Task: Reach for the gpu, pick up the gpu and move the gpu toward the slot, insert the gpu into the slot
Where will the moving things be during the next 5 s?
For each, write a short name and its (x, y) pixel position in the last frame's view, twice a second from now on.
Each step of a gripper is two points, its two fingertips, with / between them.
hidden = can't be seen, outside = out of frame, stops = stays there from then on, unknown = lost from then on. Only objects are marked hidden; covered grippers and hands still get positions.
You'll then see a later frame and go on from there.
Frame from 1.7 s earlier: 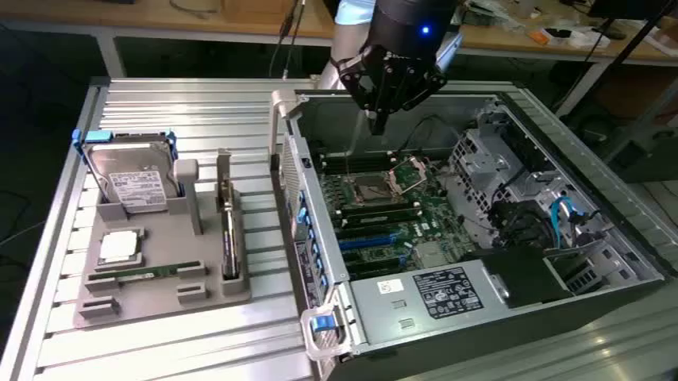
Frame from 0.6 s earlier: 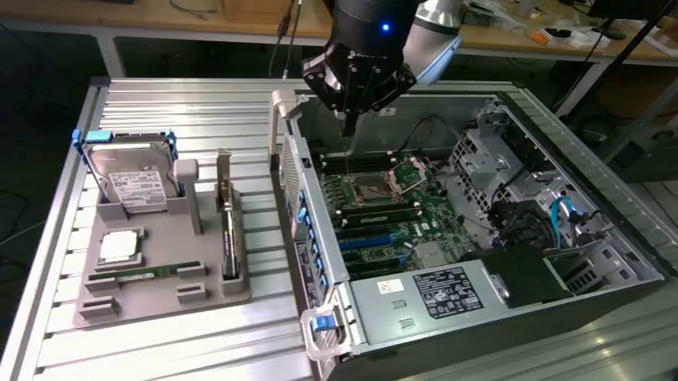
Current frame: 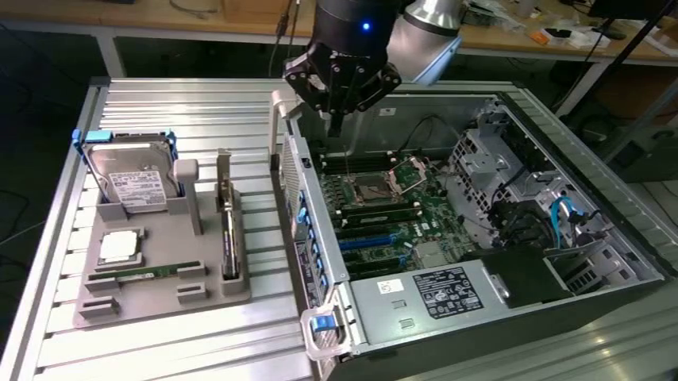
gripper: (333, 131)/(332, 131) (321, 132)/(321, 132) (302, 133)/(302, 133) (292, 134)/(291, 134) (279, 135)/(279, 135) (268, 135)/(268, 135) (257, 136)/(256, 136) (243, 137)/(243, 137) (232, 138)/(232, 138) (220, 139)/(219, 139) (215, 139)/(214, 139)

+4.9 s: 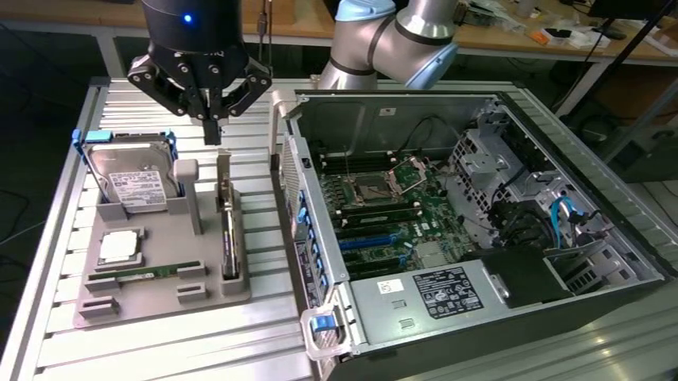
gripper: (215, 139)/(214, 139) (215, 139)/(214, 139) (215, 139)/(214, 139) (217, 139)/(212, 139) (226, 139)/(203, 139) (229, 140)/(198, 142) (228, 145)/(198, 147) (229, 153)/(199, 155) (229, 159)/(200, 161) (229, 166)/(200, 168) (231, 172)/(197, 175)

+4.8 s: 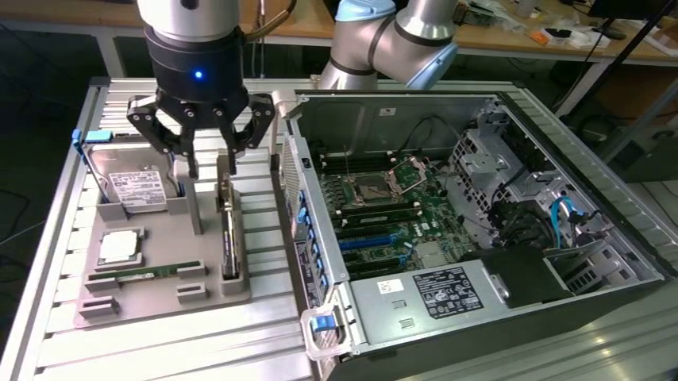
gripper: (231, 170)/(198, 173) (234, 174)/(194, 178) (235, 183)/(196, 187) (236, 189)/(197, 192) (237, 194)/(198, 196) (239, 199)/(201, 200) (241, 203)/(203, 205) (242, 207)/(205, 210) (242, 211)/(206, 214) (243, 215)/(207, 218) (243, 219)/(208, 222)

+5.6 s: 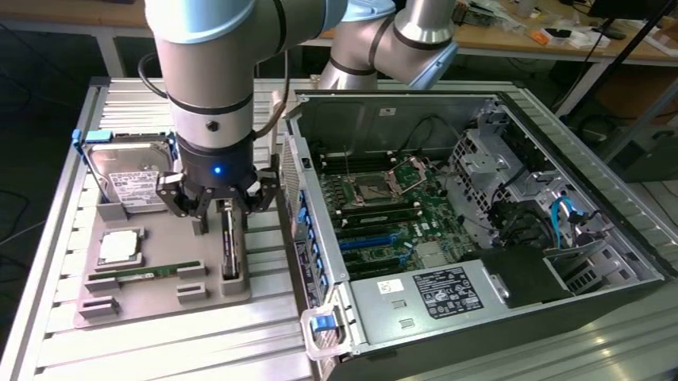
graphics card: (228, 224) (228, 224) (228, 224) (228, 224) (228, 224) (228, 224) (228, 224) (228, 224) (227, 222) (225, 218) (224, 210)
gripper: (244, 224)/(209, 227) (244, 227)/(210, 231) (244, 228)/(210, 231) (244, 228)/(211, 231) (242, 229)/(213, 232) (234, 230)/(221, 231) (234, 230)/(221, 231) (234, 230)/(221, 231) (234, 227)/(221, 228) (233, 220)/(220, 222) (232, 212)/(219, 213)

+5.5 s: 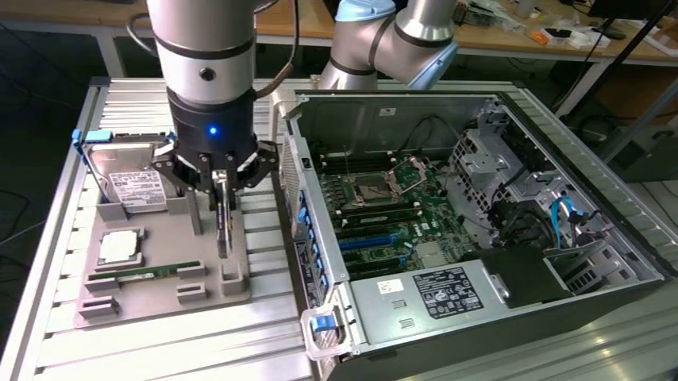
graphics card: (222, 202) (221, 193) (220, 184) (219, 173) (217, 162) (215, 150) (213, 137) (220, 133) (233, 130) (250, 128) (263, 127)
gripper: (231, 203)/(217, 204) (230, 193)/(216, 194) (229, 182)/(214, 183) (228, 171)/(213, 172) (227, 158)/(211, 159) (226, 145)/(209, 145) (224, 130)/(207, 131) (228, 125)/(211, 125) (243, 124)/(226, 124) (259, 123)/(242, 124) (270, 123)/(254, 123)

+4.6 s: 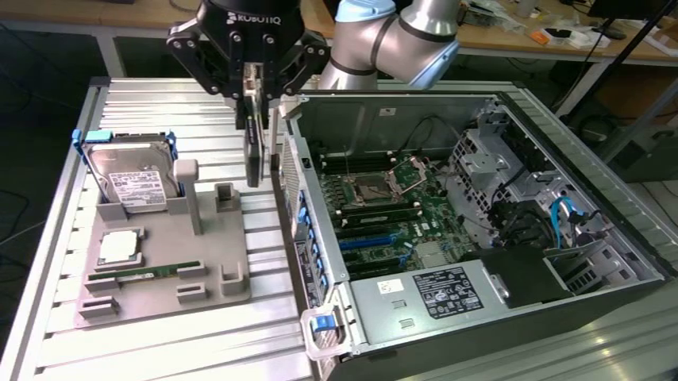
graphics card: (253, 128) (266, 127) (279, 126) (291, 126) (303, 125) (317, 125) (331, 125) (346, 126) (362, 127) (377, 128) (390, 129)
gripper: (261, 123)/(244, 123) (273, 123)/(256, 123) (284, 122)/(268, 123) (296, 122)/(280, 122) (307, 122)/(291, 122) (320, 121)/(305, 121) (333, 121)/(318, 121) (351, 120)/(336, 120) (368, 120)/(354, 120) (383, 119)/(370, 119) (398, 119)/(385, 119)

